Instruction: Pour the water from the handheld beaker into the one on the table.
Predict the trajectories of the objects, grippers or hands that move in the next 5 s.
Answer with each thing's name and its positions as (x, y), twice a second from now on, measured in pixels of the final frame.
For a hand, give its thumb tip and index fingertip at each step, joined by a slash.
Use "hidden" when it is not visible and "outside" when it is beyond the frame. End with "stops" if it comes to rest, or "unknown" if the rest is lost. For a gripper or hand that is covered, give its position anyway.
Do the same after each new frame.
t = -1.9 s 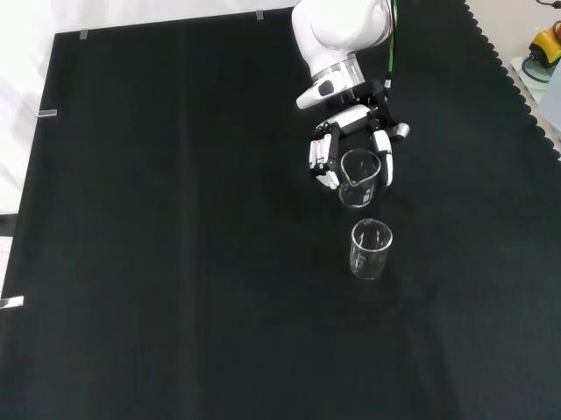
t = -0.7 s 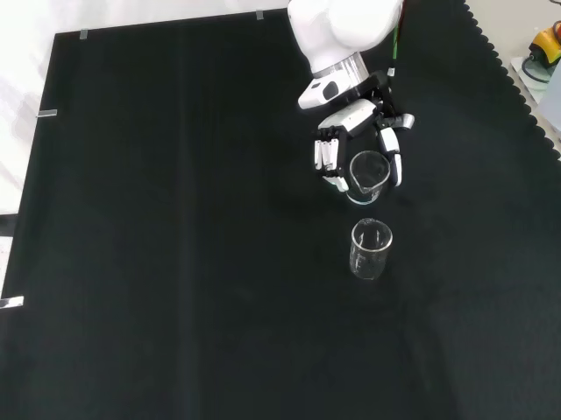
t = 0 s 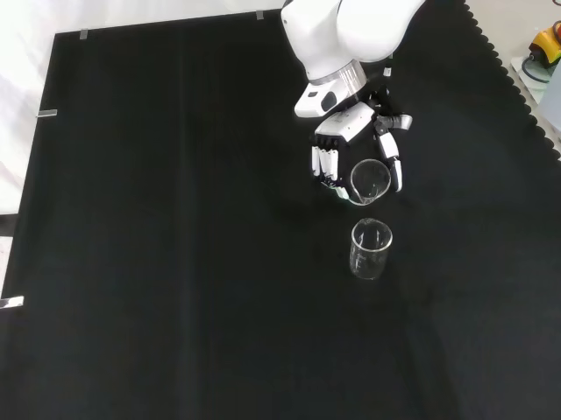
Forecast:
clear glass beaker: (369, 182) (370, 183) (372, 186) (373, 188) (374, 189) (375, 191) stops
white five-fingered robot hand: (399, 189)/(346, 197) (399, 190)/(347, 199) (401, 192)/(349, 204) (402, 194)/(350, 206) (403, 195)/(352, 207) (405, 196)/(353, 209) (406, 197)/(354, 212) stops

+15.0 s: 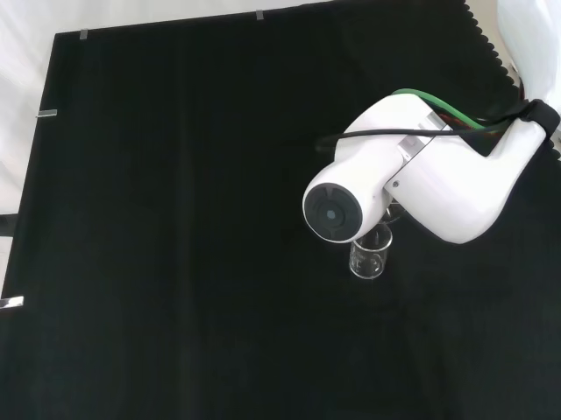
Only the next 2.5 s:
white five-fingered robot hand: (411, 200)/(360, 219) (412, 199)/(361, 218) (413, 199)/(362, 217) (412, 199)/(361, 218) (413, 198)/(360, 217) (412, 190)/(356, 206)

